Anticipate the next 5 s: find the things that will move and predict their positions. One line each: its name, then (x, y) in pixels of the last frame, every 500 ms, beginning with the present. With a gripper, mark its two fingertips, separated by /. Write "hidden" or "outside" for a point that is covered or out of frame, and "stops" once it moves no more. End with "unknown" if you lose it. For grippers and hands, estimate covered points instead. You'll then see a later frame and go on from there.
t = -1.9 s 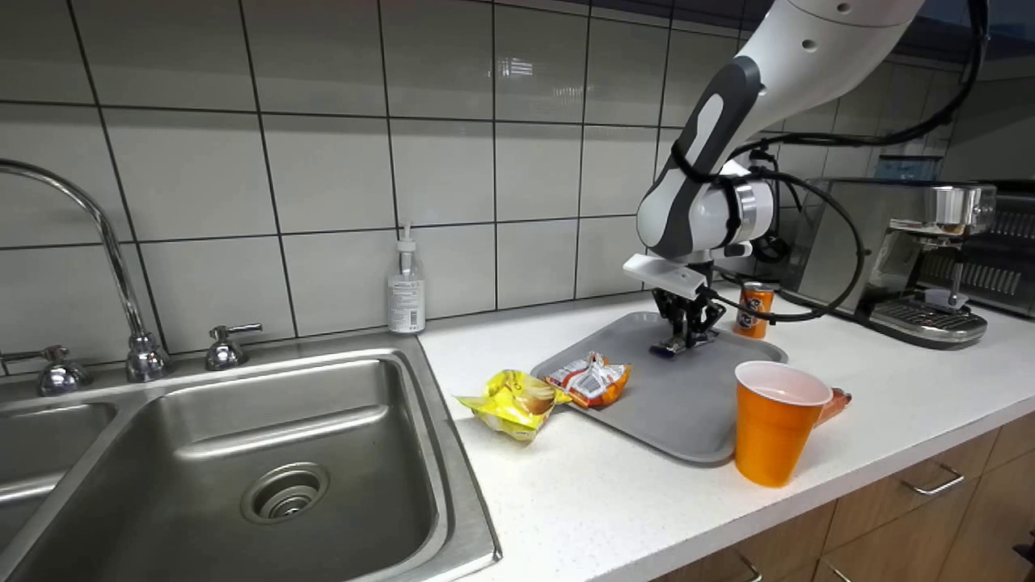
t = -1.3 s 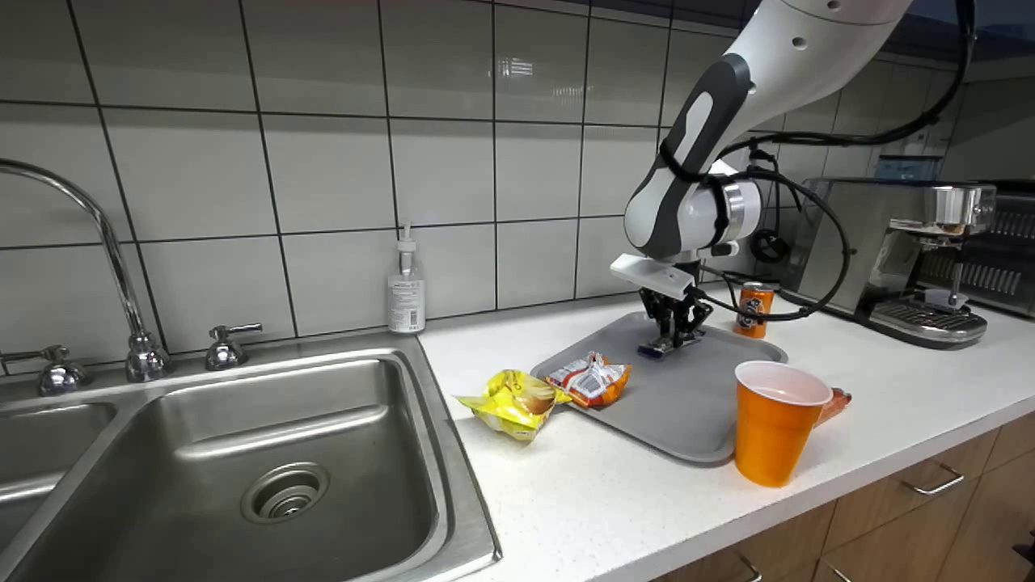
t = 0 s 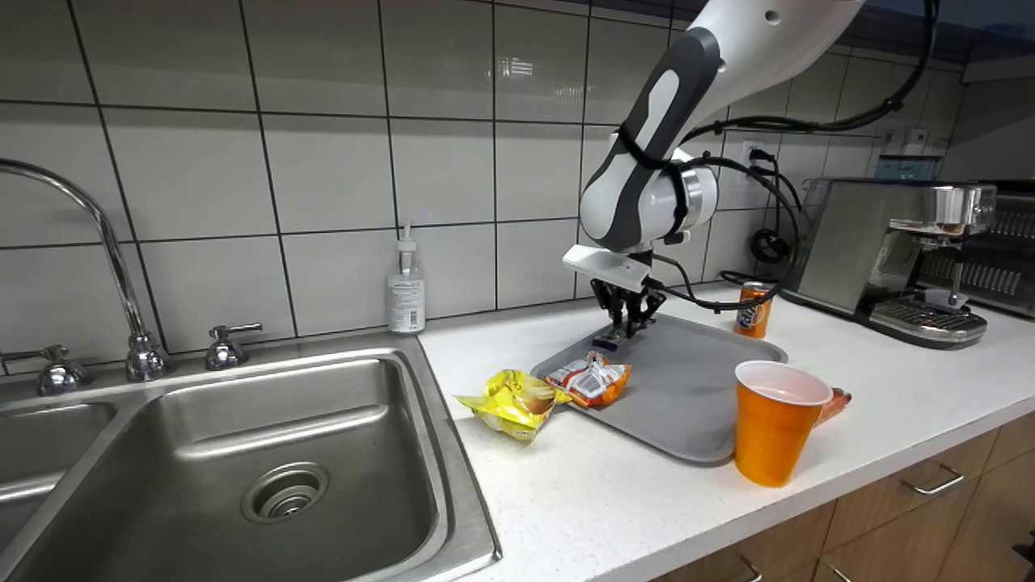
dark wrapped snack bar: (623, 331) (599, 331) (576, 331) (555, 335) (542, 341) (537, 351) stops
gripper: (631, 336)/(619, 332) (608, 334)/(596, 330) (584, 334)/(572, 330) (563, 338)/(551, 334) (552, 343)/(536, 338) (564, 337)/(524, 324) (576, 327)/(533, 313) (596, 315)/(553, 302) (624, 308)/(579, 296) (651, 304)/(605, 294) (676, 303)/(630, 295)

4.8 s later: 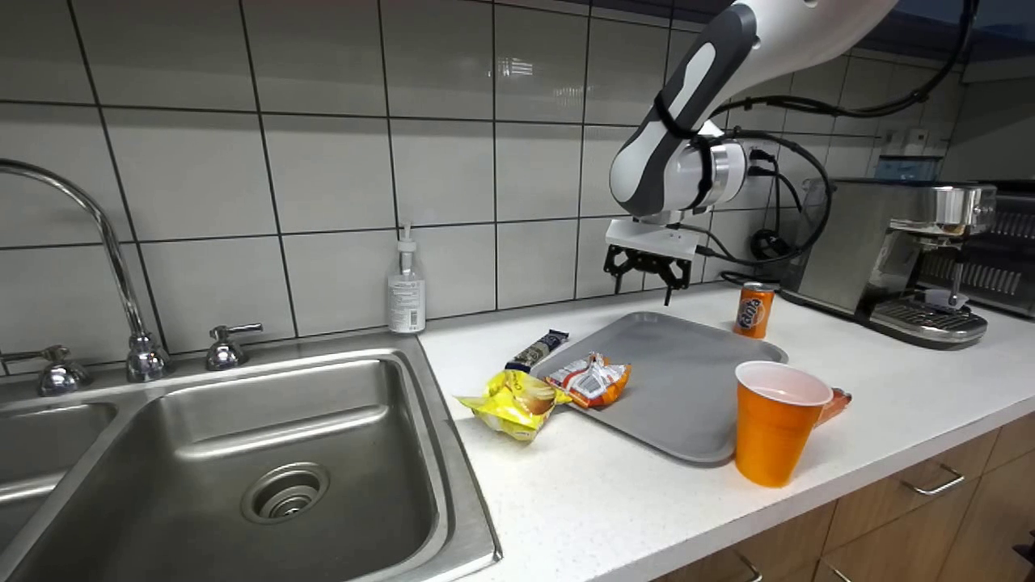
gripper: (666, 303)/(620, 294) (691, 302)/(644, 295) (713, 301)/(666, 294) (739, 302)/(691, 296) (765, 302)/(715, 296) (781, 303)/(731, 296) (792, 298)/(741, 291) (791, 297)/(741, 290) (783, 301)/(735, 294) (779, 304)/(736, 298) (771, 305)/(740, 300)

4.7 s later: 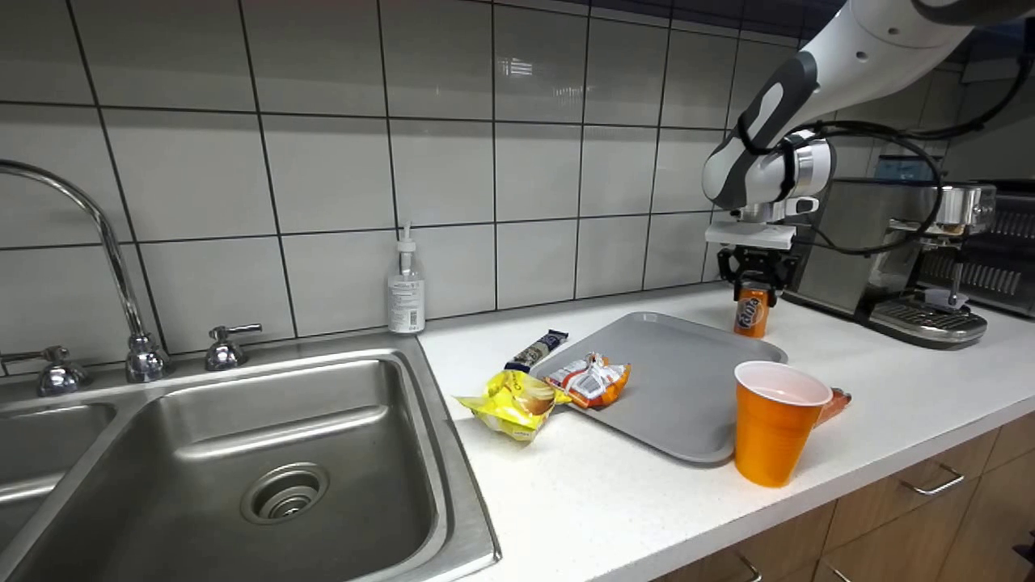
orange soda can: (754, 310) (750, 309) (744, 307) (732, 299) (717, 292) (697, 291) (673, 296) (655, 303) (647, 308) stops
gripper: (773, 305)/(740, 300) (770, 305)/(739, 300) (764, 304)/(733, 299) (751, 296)/(721, 291) (736, 289)/(706, 284) (715, 286)/(686, 281) (690, 290)/(661, 285) (671, 298)/(642, 293) (665, 300)/(635, 295) (672, 288)/(628, 280) (673, 285)/(628, 278)

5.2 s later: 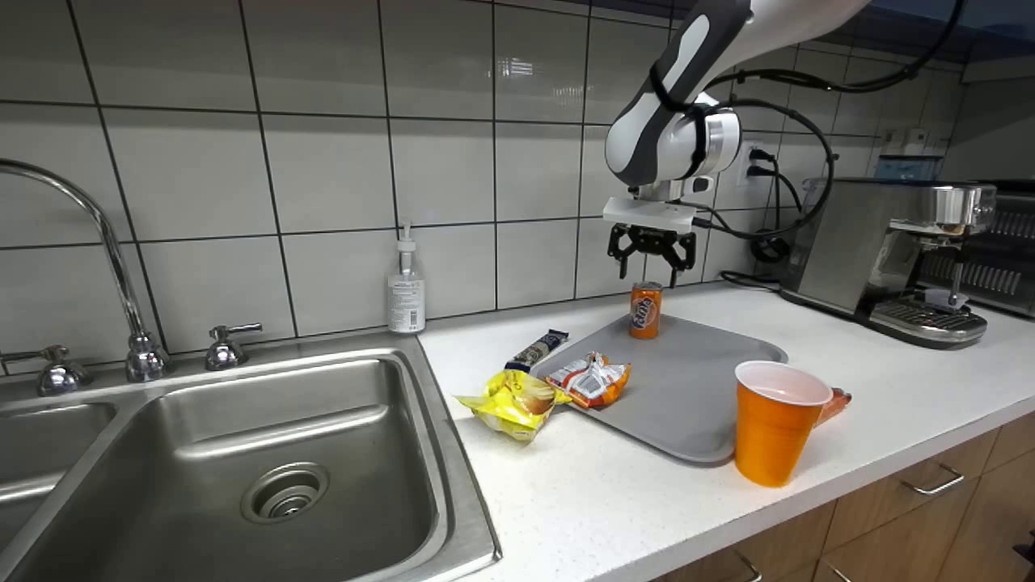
gripper: (672, 286)/(625, 279) (670, 287)/(622, 279) (673, 286)/(622, 279) (679, 287)/(626, 280) (690, 288)/(634, 283) (694, 289)/(637, 285) (694, 289)/(637, 285) (687, 293)/(630, 288) (684, 295)/(626, 291) (686, 297)/(626, 294) (692, 302)/(628, 300)

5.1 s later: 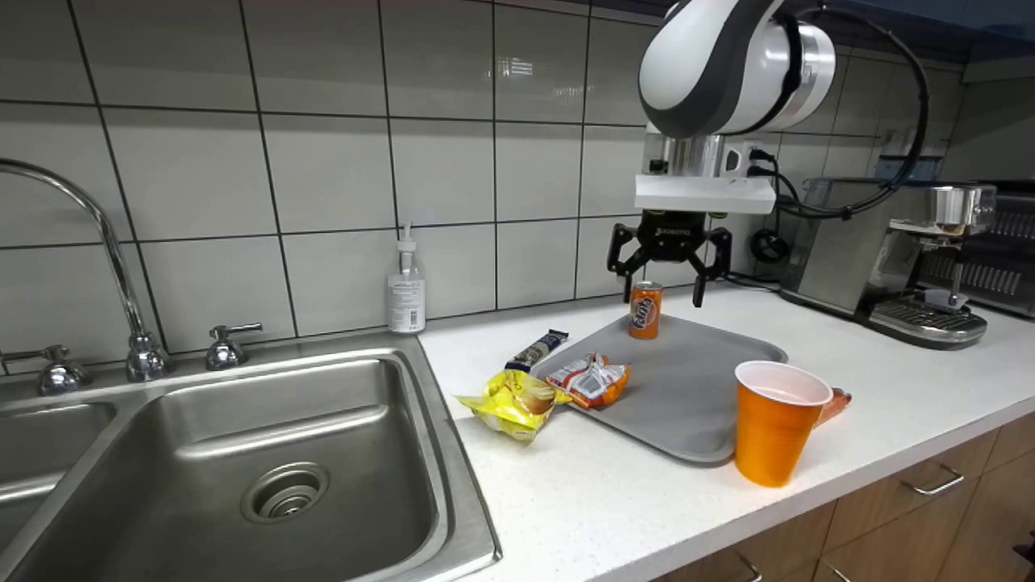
orange plastic cup: (776, 422) (776, 422) (776, 422) (776, 422) (776, 422) (776, 422) (776, 422) (775, 422) (770, 416) (754, 392) (731, 367)
gripper: (693, 304)/(629, 302) (711, 312)/(643, 313) (734, 328)/(663, 332) (757, 346)/(682, 352) (772, 361)/(697, 370) (771, 373)/(696, 382) (762, 389)/(704, 397) (743, 400)/(728, 403) (737, 398)/(734, 398) (722, 368)/(718, 369) (701, 343)/(697, 344)

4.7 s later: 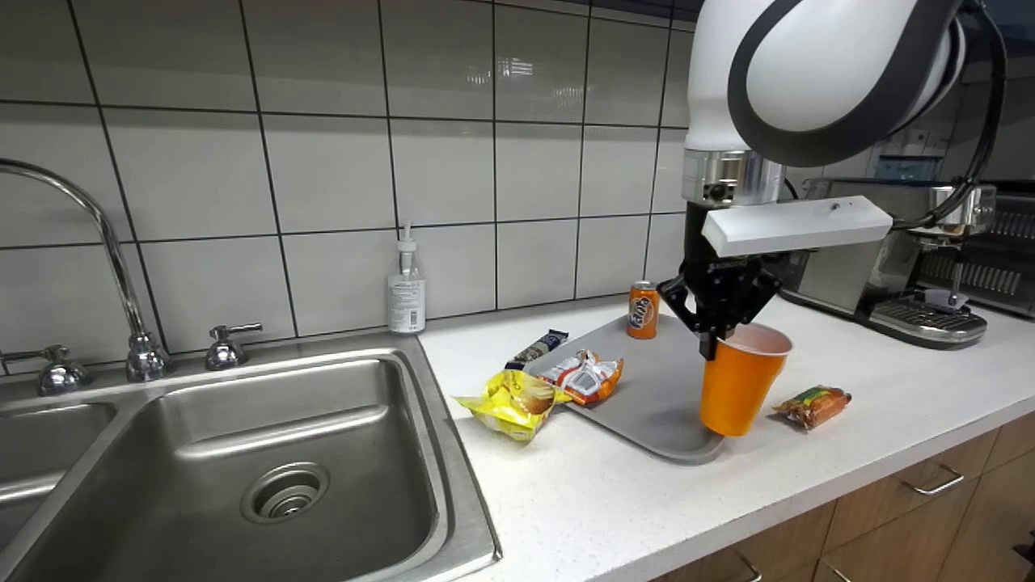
orange plastic cup: (742, 377) (721, 358) (704, 355) (688, 358) (678, 364) (667, 372) stops
gripper: (712, 355)/(708, 355) (693, 337)/(689, 337) (677, 331)/(674, 331) (660, 339)/(657, 339) (652, 344)/(649, 345) (652, 348)/(638, 351) (663, 332)/(615, 341) (669, 307)/(610, 316) (696, 290)/(636, 297) (738, 290)/(673, 292) (782, 303)/(712, 301)

